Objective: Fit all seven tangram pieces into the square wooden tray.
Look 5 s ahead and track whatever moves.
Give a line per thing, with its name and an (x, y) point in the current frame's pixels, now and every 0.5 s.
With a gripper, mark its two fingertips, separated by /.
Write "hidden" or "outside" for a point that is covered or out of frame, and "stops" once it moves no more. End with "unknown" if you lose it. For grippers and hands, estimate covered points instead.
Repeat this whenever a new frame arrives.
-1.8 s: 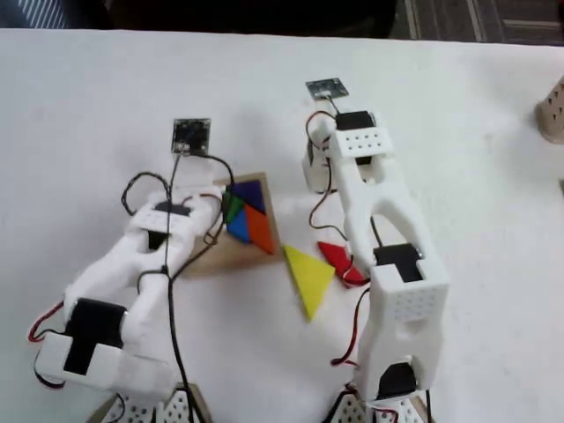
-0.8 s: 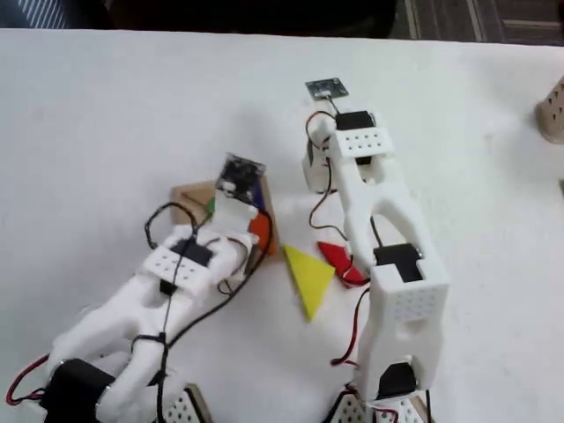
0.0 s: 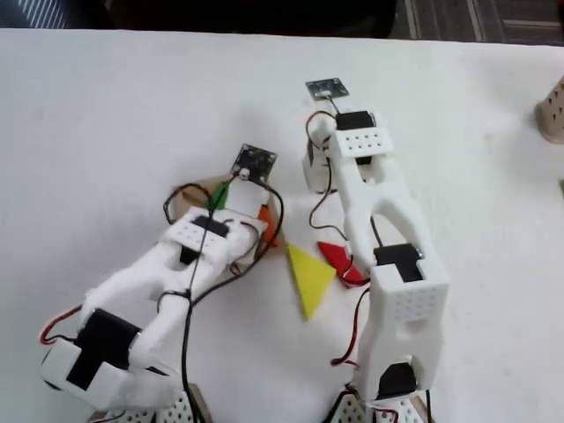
square wooden tray: (227, 221) (227, 219) (229, 215) (229, 213) (229, 213) (229, 213) (229, 213) (229, 213) (229, 213) (229, 212) (229, 208)
purple triangle: hidden (250, 188) (251, 182) (251, 180) (251, 180) (251, 180) (251, 180) (251, 180) (251, 180) (250, 178) (247, 173)
orange parallelogram: (262, 225) (261, 222) (262, 216) (263, 214) (263, 214) (263, 214) (263, 214) (263, 214) (263, 214) (263, 211) (263, 203)
green square: (226, 200) (225, 199) hidden (226, 192) (226, 192) (226, 192) (226, 192) (226, 192) (226, 192) (225, 191) (224, 188)
left gripper: (232, 225)/(240, 228) (221, 220)/(229, 223) (221, 214)/(229, 217) (214, 214)/(222, 216) (192, 213)/(201, 215) (170, 204)/(179, 205) (154, 188)/(163, 188) (144, 170)/(152, 169) (154, 166)/(162, 165) (168, 172)/(177, 172) (174, 176)/(182, 177)
right gripper: (328, 189)/(337, 187) (328, 189)/(337, 187) (328, 189)/(337, 187) (328, 189)/(337, 187) (327, 195)/(336, 193) (321, 214)/(330, 211) (311, 233)/(319, 229) (299, 247)/(307, 242) (288, 249)/(296, 244) (284, 241)/(293, 237) (293, 224)/(301, 221)

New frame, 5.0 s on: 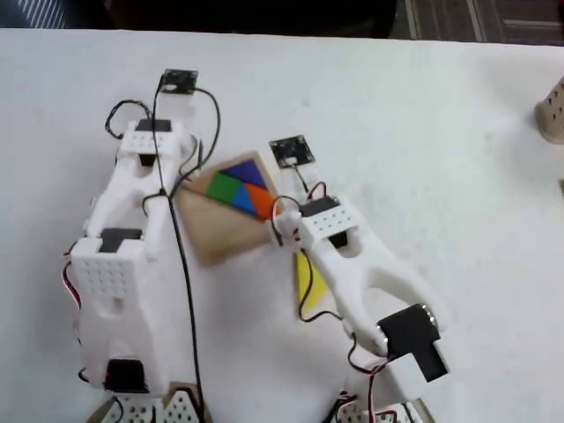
square wooden tray: (229, 208) (233, 211) (253, 224) (260, 223) (270, 226) (251, 229) (241, 230) (239, 229) (238, 229) (236, 230) (233, 230)
purple triangle: (247, 173) (243, 174) (245, 185) (245, 187) (248, 190) (230, 192) (218, 197) (214, 199) (213, 199) stops
orange parallelogram: (263, 203) (263, 201) (276, 202) (279, 199) (283, 197) (267, 200) (255, 201) (252, 199) (250, 199) stops
small blue triangle: (242, 201) (244, 202) (261, 211) (265, 211) (271, 211) (255, 215) (244, 216) (241, 215) (240, 215) stops
green square: (224, 188) (223, 193) (235, 211) (241, 214) (248, 218) (232, 221) (222, 225) (220, 226) (219, 226) stops
small brown triangle: (200, 184) (199, 193) (212, 218) (221, 226) (228, 232) hidden (205, 243) (203, 246) stops
left gripper: (174, 176)/(182, 177) (174, 186)/(182, 188) (189, 208)/(198, 210) (196, 216)/(205, 219) (203, 227)/(211, 230) (202, 226)/(211, 229) (178, 218)/(187, 220) (170, 217)/(179, 218) stops
right gripper: (293, 224)/(301, 221) (293, 207)/(302, 204) (305, 207)/(314, 205) (320, 204)/(329, 203) (322, 206)/(330, 205) (311, 205)/(320, 204) (301, 199)/(310, 197) (298, 201)/(307, 198) (302, 215)/(311, 212) (313, 225)/(321, 222) (323, 235)/(331, 231)

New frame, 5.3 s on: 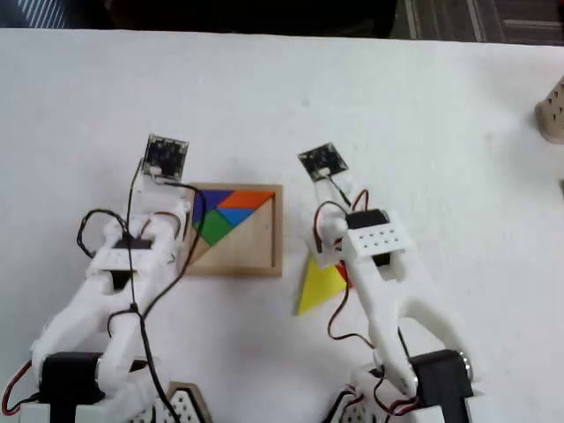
left gripper: (167, 219)/(175, 221) (161, 215)/(169, 216) (155, 210)/(164, 212) (149, 205)/(158, 207) stops
right gripper: (330, 241)/(337, 237) (338, 249)/(343, 244) (345, 258)/(349, 251) (353, 267)/(355, 258) (353, 270)/(355, 261) (354, 272)/(356, 263) (356, 272)/(357, 263) (355, 266)/(357, 258) (356, 256)/(360, 248) (360, 252)/(368, 247) (366, 260)/(374, 255)

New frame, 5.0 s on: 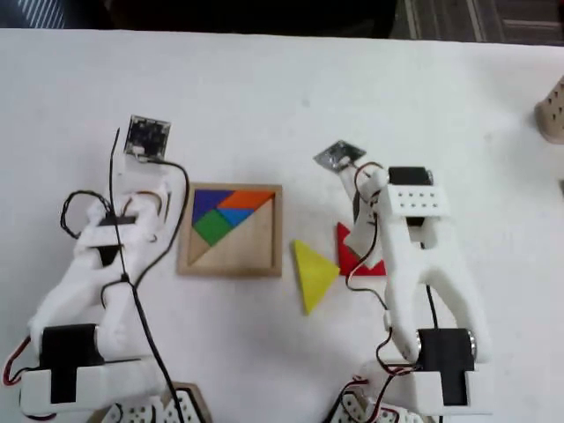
large red triangle: (355, 257) (355, 257) hidden hidden (367, 252) (367, 252) (366, 251) (367, 250) (369, 249) (372, 248) (376, 247)
right gripper: (366, 260)/(374, 255) (352, 261)/(360, 255) (352, 254)/(361, 249) (352, 247)/(361, 244) (344, 236)/(353, 235) (342, 242)/(351, 241) (344, 247)/(352, 245) (346, 244)/(355, 242) (350, 244)/(359, 242) (354, 245)/(363, 243) (359, 246)/(367, 243)

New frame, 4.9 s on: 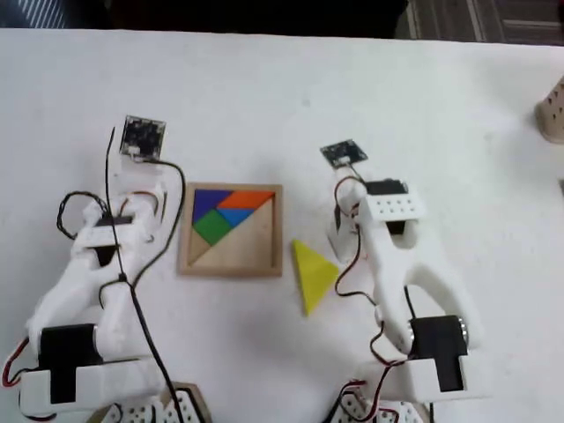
large red triangle: (375, 248) (379, 247) (384, 245) (386, 240) (385, 232) (382, 224) (376, 216) (370, 209) (367, 201) (366, 198) (364, 197)
right gripper: (358, 247)/(367, 243) (362, 244)/(371, 241) (366, 242)/(375, 239) (366, 233)/(375, 231) (364, 219)/(373, 218) (360, 208)/(369, 207) (355, 198)/(364, 197) (350, 187)/(359, 187) (344, 184)/(360, 184) (335, 185)/(361, 185) (324, 188)/(361, 186)

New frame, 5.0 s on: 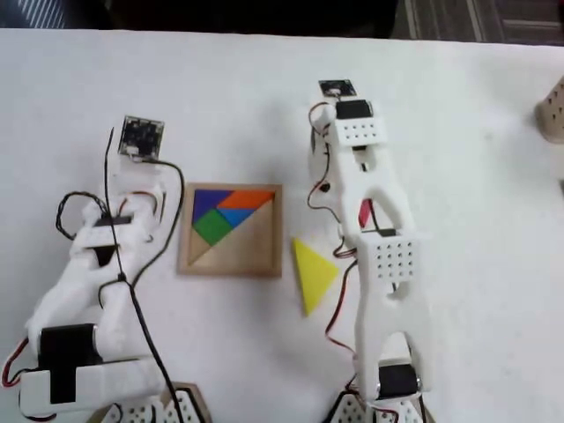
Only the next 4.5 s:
large red triangle: (364, 197) (363, 197) (368, 198) (376, 200) (360, 209) (325, 224) (280, 241) (252, 252) stops
right gripper: (324, 188)/(361, 186) (336, 190)/(366, 190) (350, 191)/(373, 192) (365, 192)/(381, 194) (351, 202)/(365, 202) (315, 217)/(329, 216) (269, 237)/(281, 232) (240, 251)/(251, 244) (238, 257)/(249, 250) (241, 257)/(252, 250)

